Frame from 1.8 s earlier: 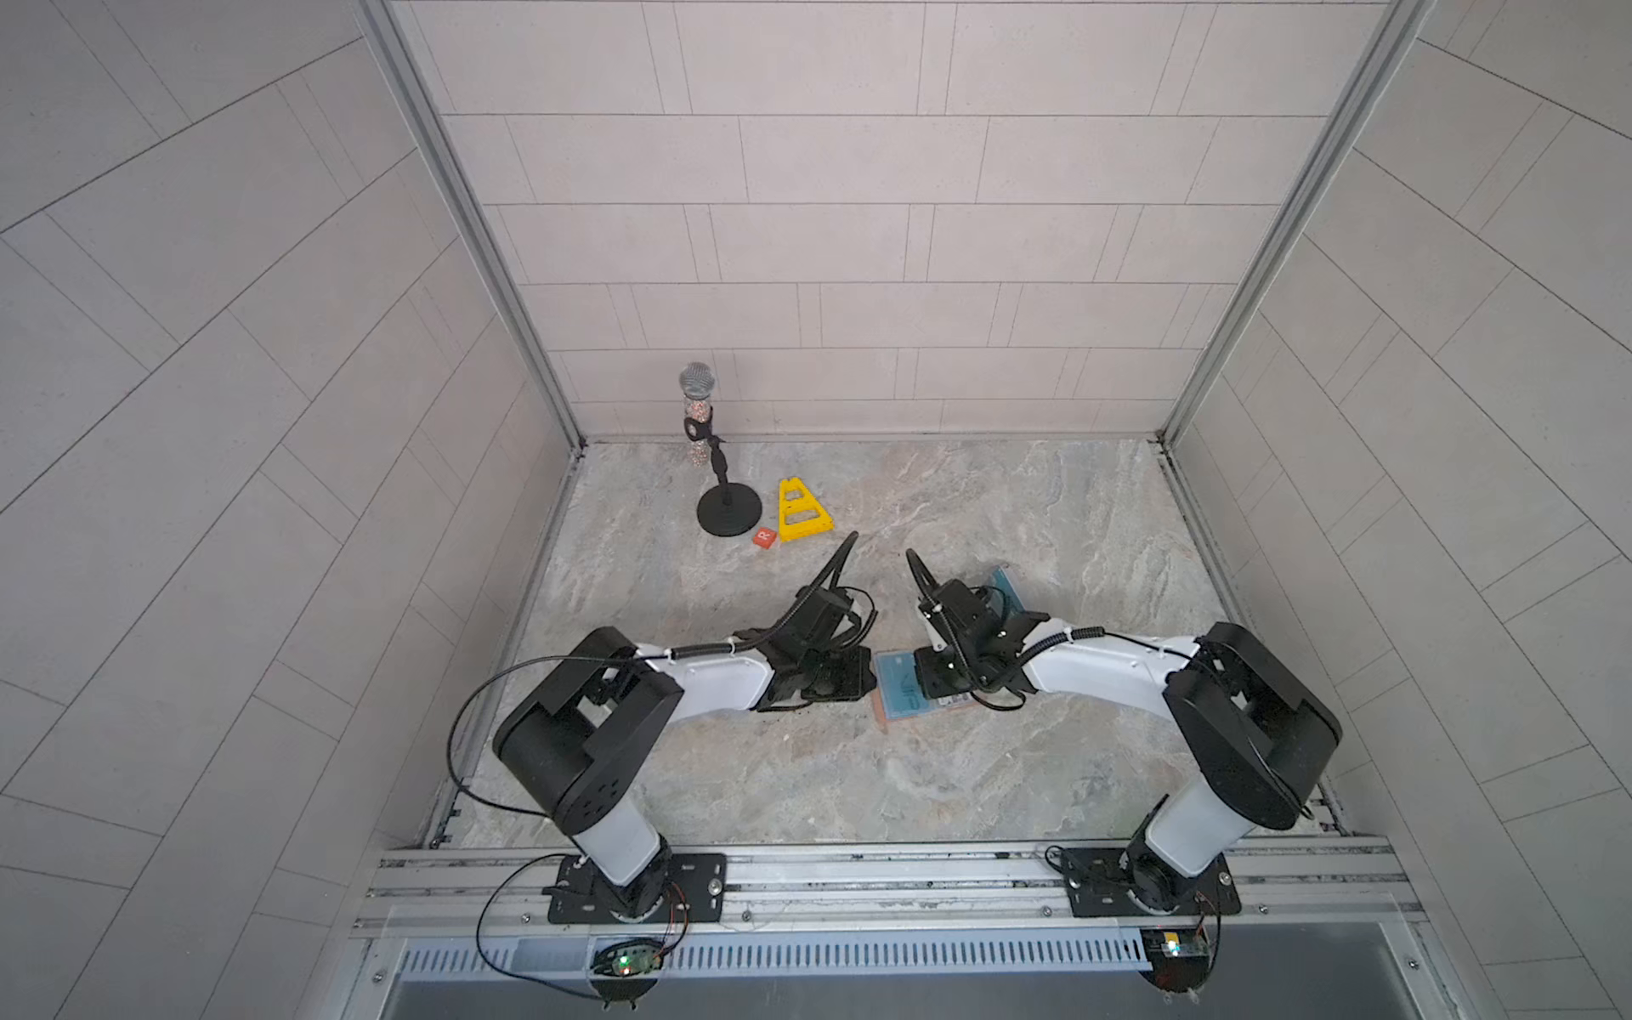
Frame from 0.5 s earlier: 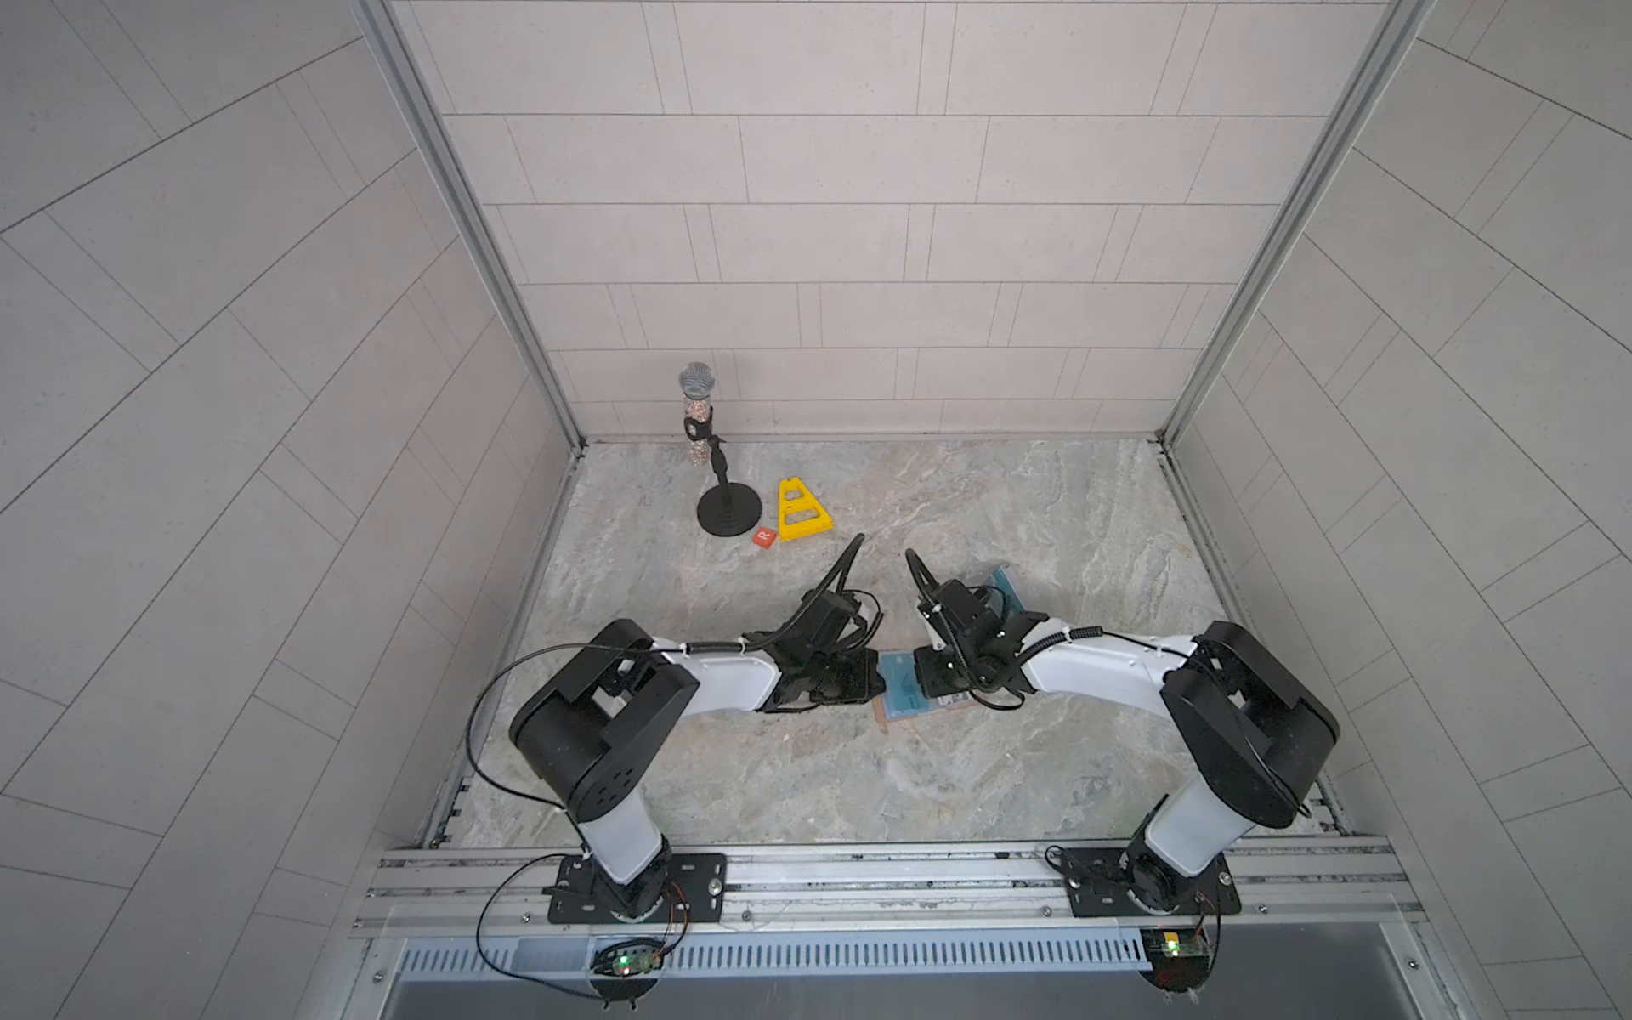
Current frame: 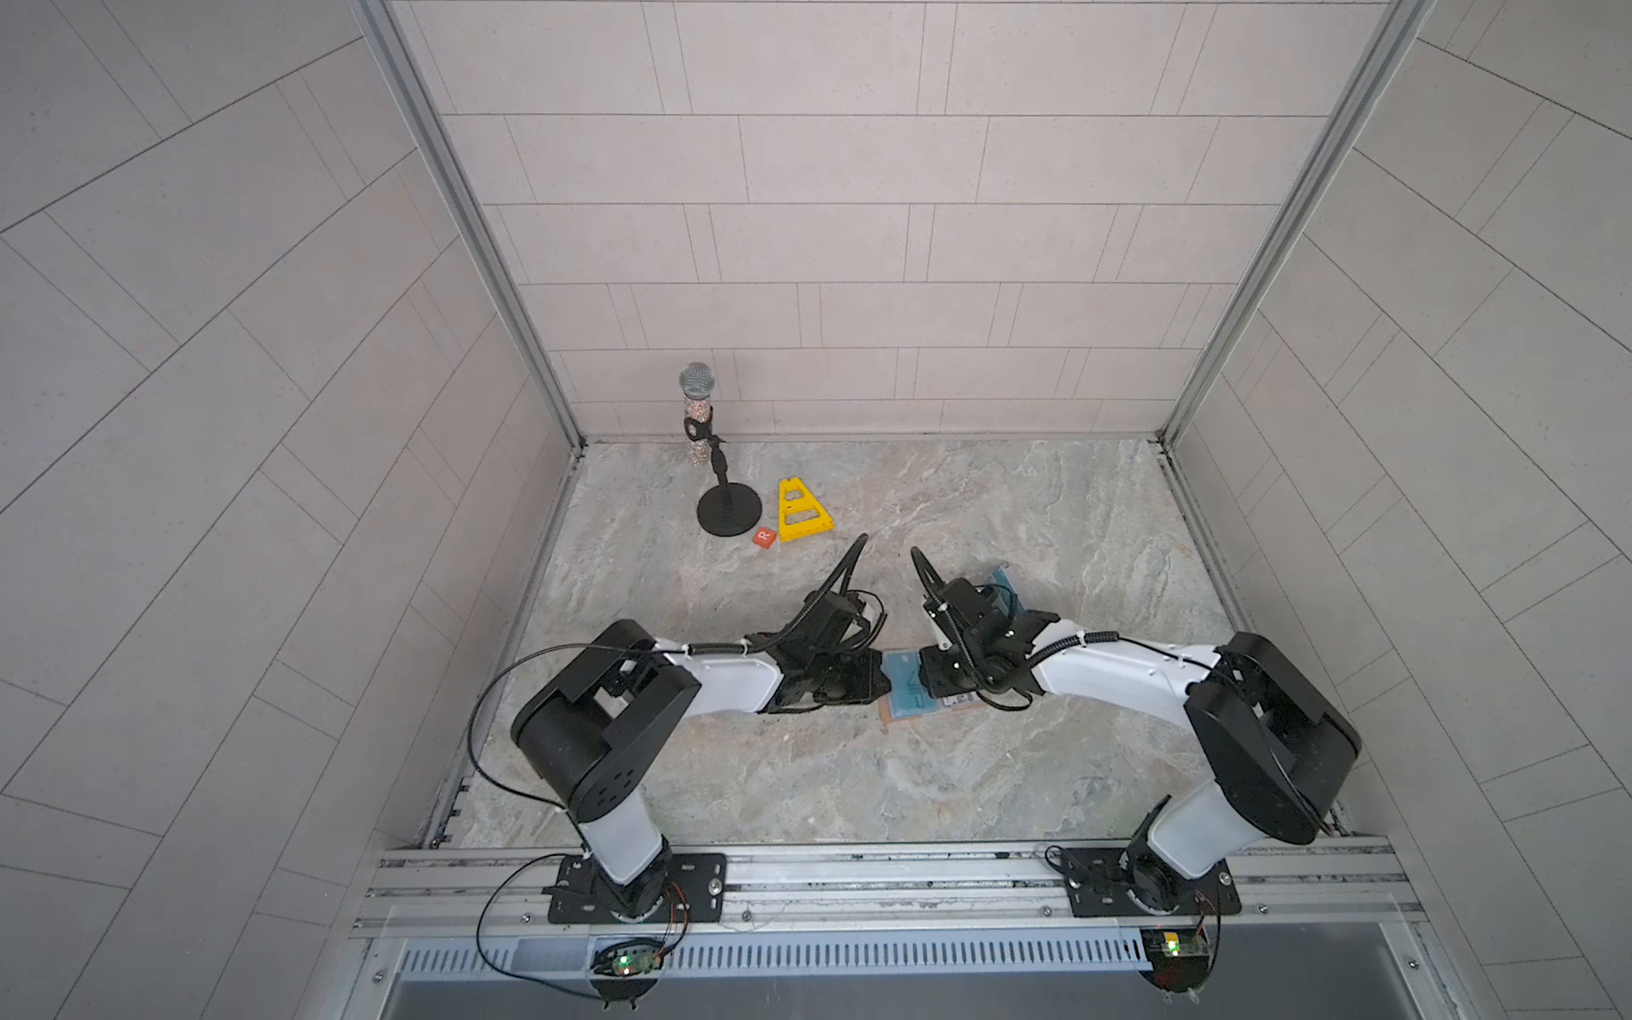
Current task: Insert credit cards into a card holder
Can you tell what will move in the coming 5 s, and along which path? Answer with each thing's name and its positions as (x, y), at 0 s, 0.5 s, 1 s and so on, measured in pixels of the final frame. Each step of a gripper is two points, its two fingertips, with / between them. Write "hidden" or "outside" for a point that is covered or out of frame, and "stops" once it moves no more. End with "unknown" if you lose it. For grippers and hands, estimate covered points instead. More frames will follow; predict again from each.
left gripper: (890, 688)/(890, 681) (898, 686)/(898, 678) (914, 683)/(914, 675) (927, 680)/(927, 673) (938, 679)/(938, 671) (951, 652)/(951, 643) (969, 624)/(969, 614) (984, 608)/(983, 598) stops
right gripper: (923, 683)/(921, 668) (928, 676)/(926, 663) (954, 665)/(951, 652) (980, 656)/(978, 643) (1008, 651)/(1007, 639) (1019, 618)/(1019, 605) (1011, 600)/(1011, 588) stops

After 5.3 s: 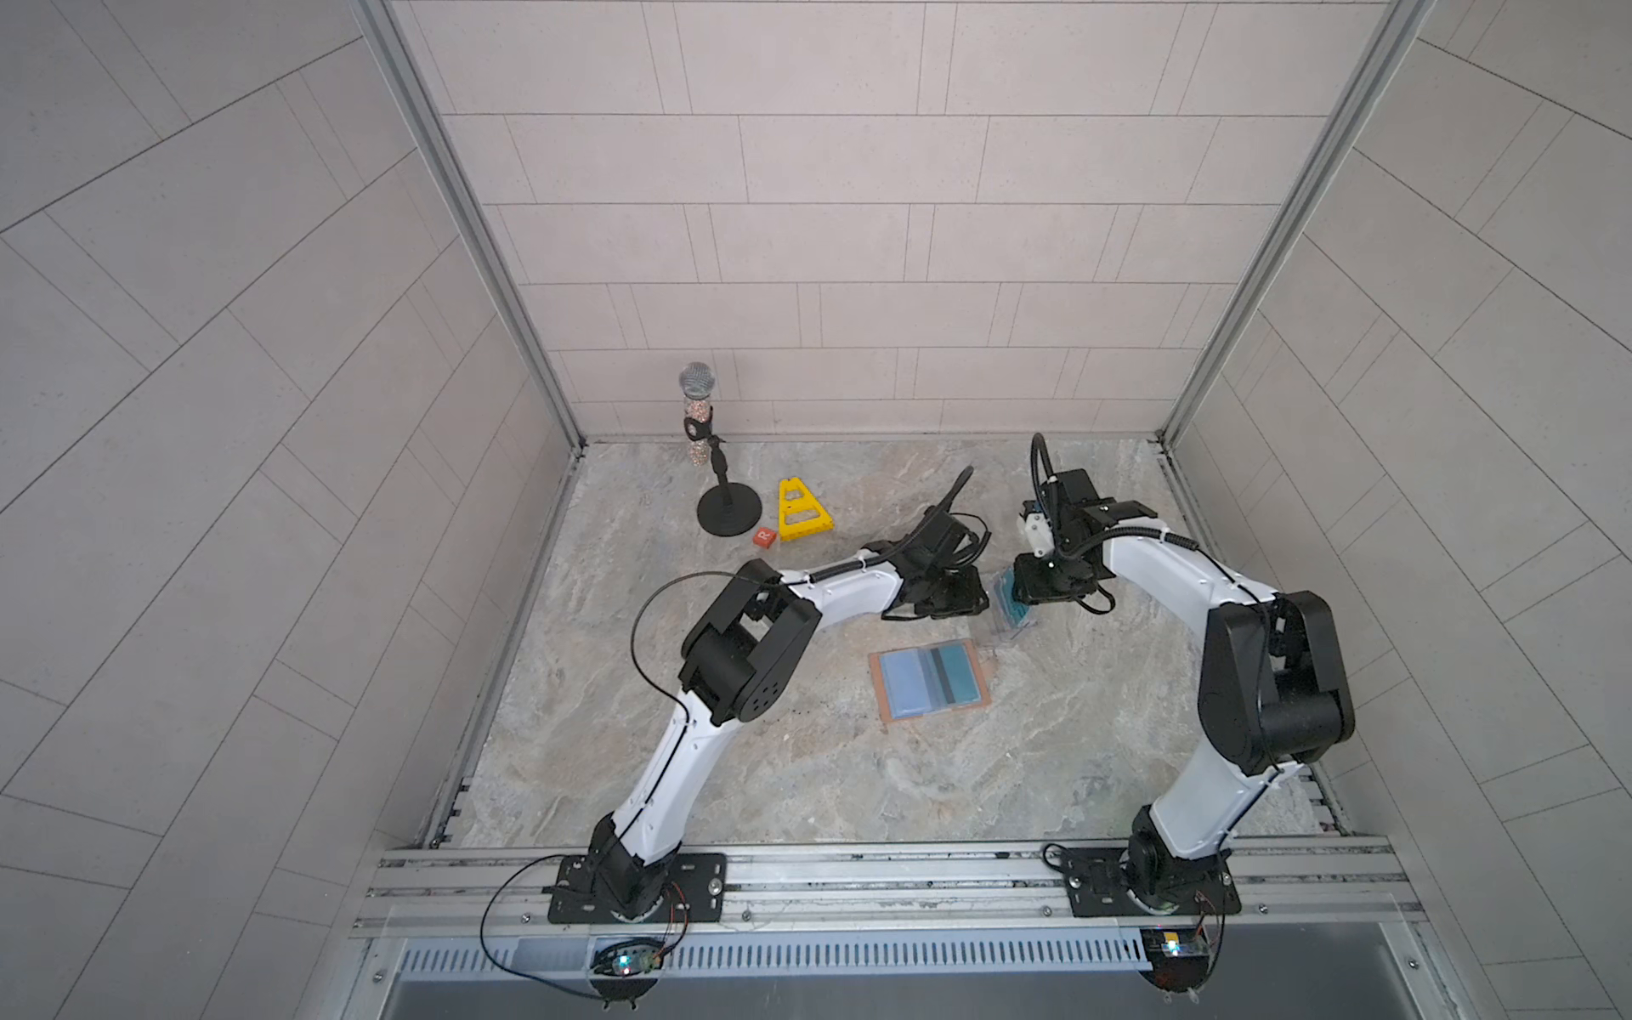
teal credit card: (1012, 599) (1012, 599) (1008, 604) (1007, 604) (1007, 602) (1014, 600) (1017, 595) (1022, 585) (1027, 575) (1010, 567) (974, 541)
left gripper: (989, 607)/(987, 599) (989, 607)/(987, 599) (987, 607)/(985, 599) (987, 607)/(984, 599) (987, 607)/(984, 599) (987, 607)/(984, 599) (988, 602)/(986, 594) (990, 590)/(989, 583) (993, 578)/(992, 571) (977, 567)/(976, 559) (950, 545)/(947, 540)
right gripper: (1015, 597)/(1015, 589) (1015, 597)/(1015, 589) (1006, 597)/(1004, 589) (1005, 597)/(1002, 589) (1007, 597)/(1004, 589) (1014, 588)/(1011, 582) (1018, 582)/(1015, 577) (1024, 572)/(1023, 567) (1031, 562)/(1031, 557) (1015, 554)/(1015, 549) (984, 531)/(984, 526)

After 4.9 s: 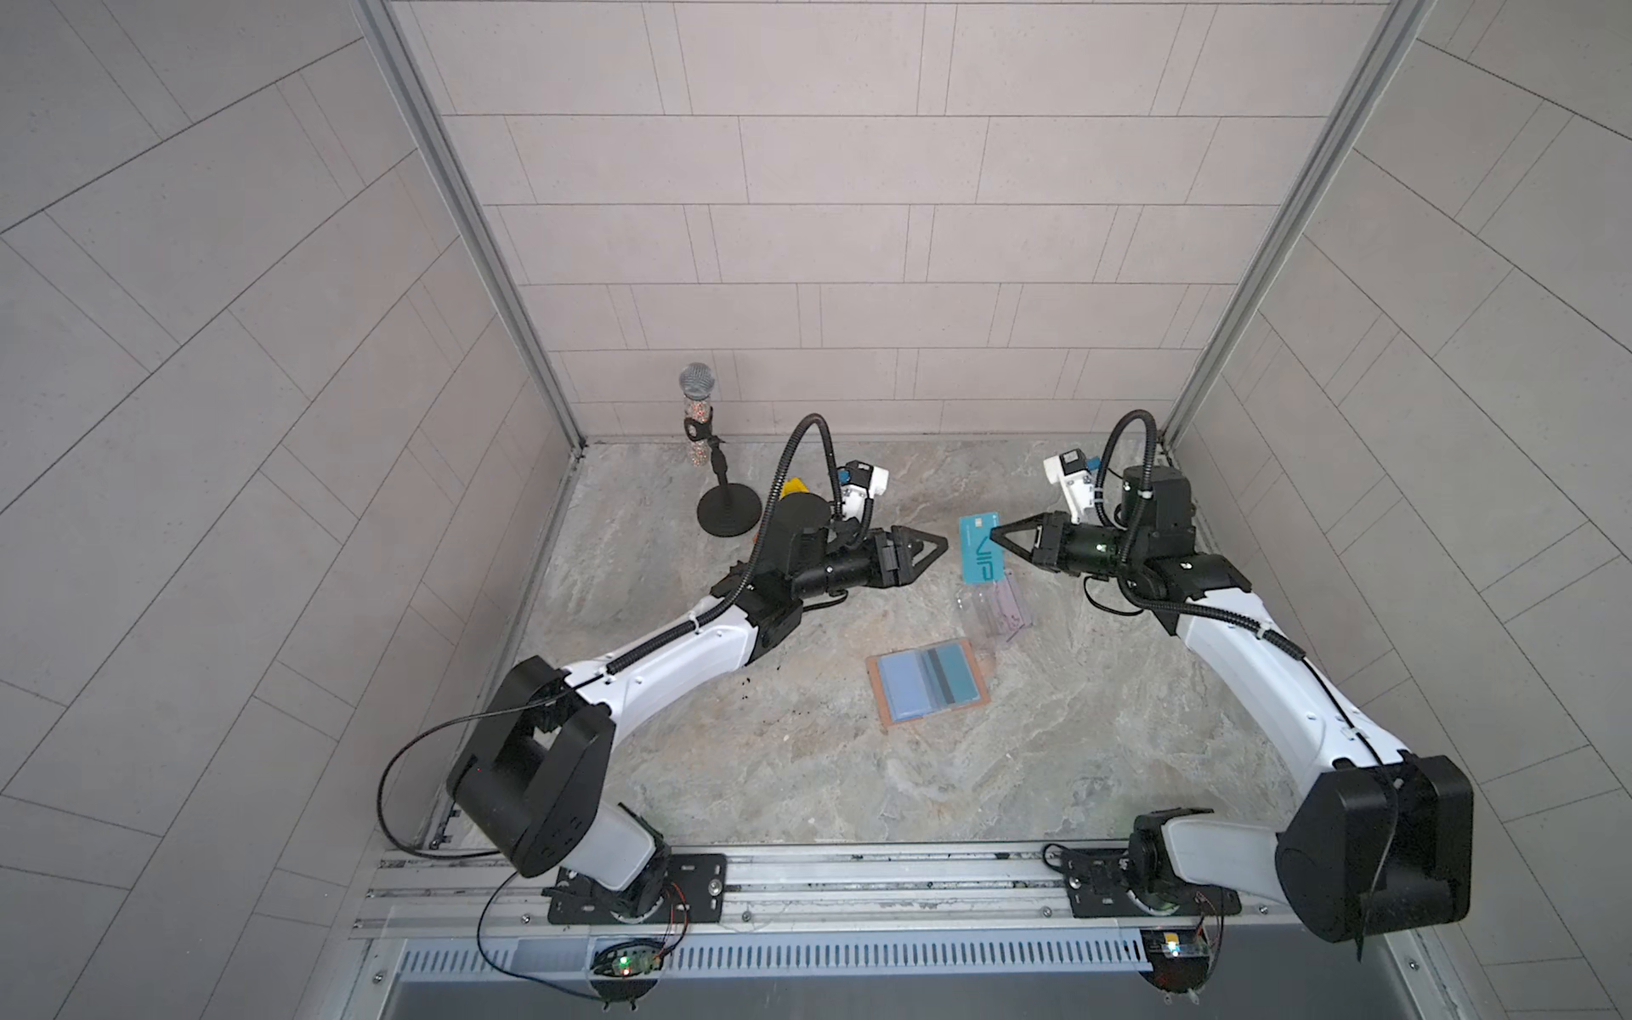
teal credit card: (979, 546) (959, 530) (951, 526) (944, 533) (912, 568) (901, 600) (890, 633) (884, 651) (881, 671) (891, 673) (895, 671)
left gripper: (949, 546)/(946, 541) (953, 544)/(950, 537) (953, 541)/(951, 536) (944, 548)/(944, 542) (912, 581)/(912, 576) (901, 614)/(901, 609) (890, 647)/(890, 642) (882, 666)/(882, 661) (884, 683)/(884, 678) (894, 683)/(894, 678) (900, 681)/(900, 676)
right gripper: (989, 535)/(989, 530) (971, 517)/(971, 512) (963, 514)/(963, 508) (963, 526)/(963, 518) (986, 568)/(986, 560) (976, 622)/(976, 614) (966, 676)/(966, 668) (949, 701)/(949, 694) (938, 701)/(938, 694) stops

